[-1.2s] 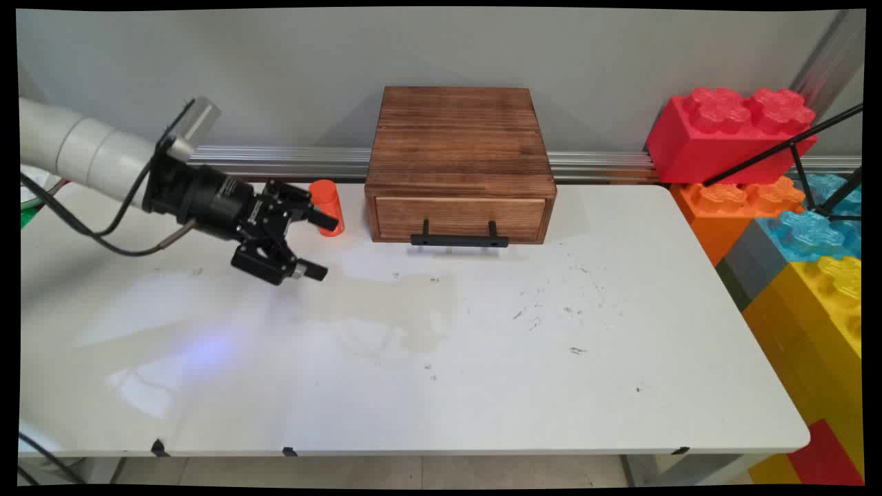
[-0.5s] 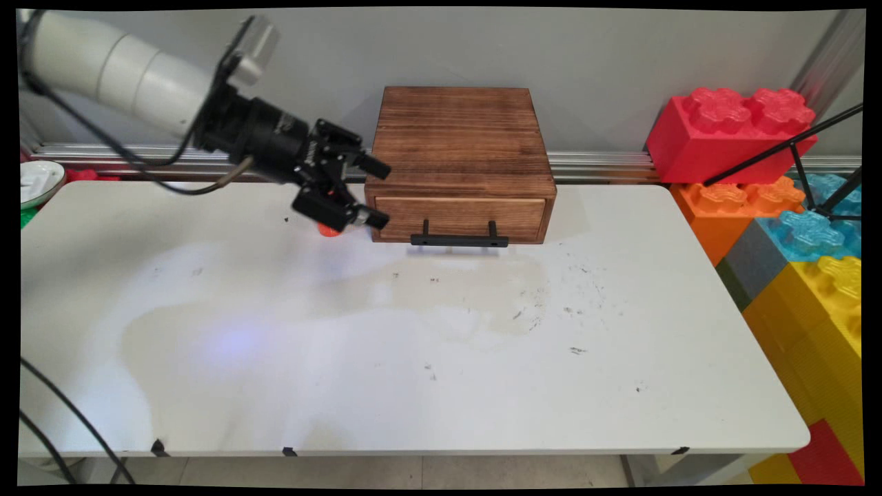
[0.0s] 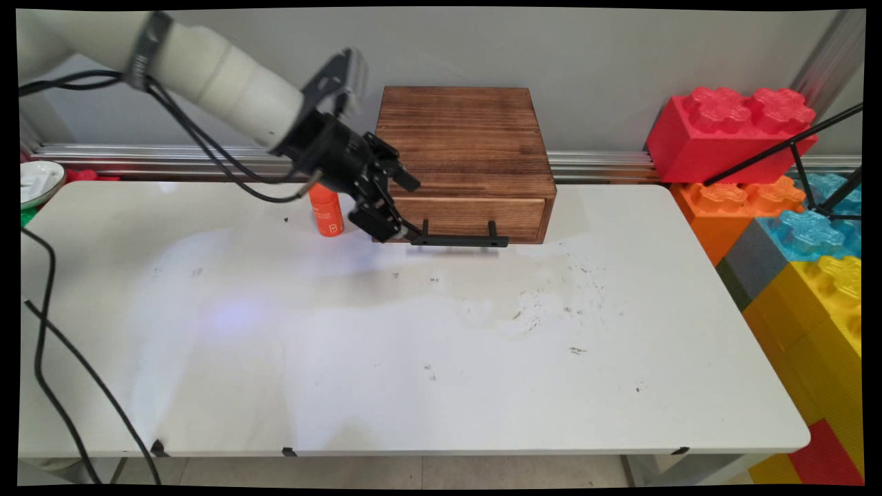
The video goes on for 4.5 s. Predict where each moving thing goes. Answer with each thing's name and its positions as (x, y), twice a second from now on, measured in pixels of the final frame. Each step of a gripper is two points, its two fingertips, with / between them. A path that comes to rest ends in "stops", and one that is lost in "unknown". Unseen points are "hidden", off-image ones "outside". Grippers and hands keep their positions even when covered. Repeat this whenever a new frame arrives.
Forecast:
wooden drawer with black handle: (460, 220) (460, 220) (460, 220) (460, 220) (460, 220) (460, 222) (460, 226) (461, 237) (463, 249) (464, 261)
small blue box: hidden hidden hidden hidden hidden hidden hidden (464, 208) (465, 222) (466, 239)
black robot gripper: (416, 186)/(419, 233) (429, 200)/(431, 247) (440, 213)/(442, 260) (446, 222)/(449, 267) (452, 230)/(456, 274) (457, 239)/(461, 282) (459, 250)/(465, 296) (459, 277)/(465, 326) (460, 304)/(466, 356) (461, 331)/(468, 387)

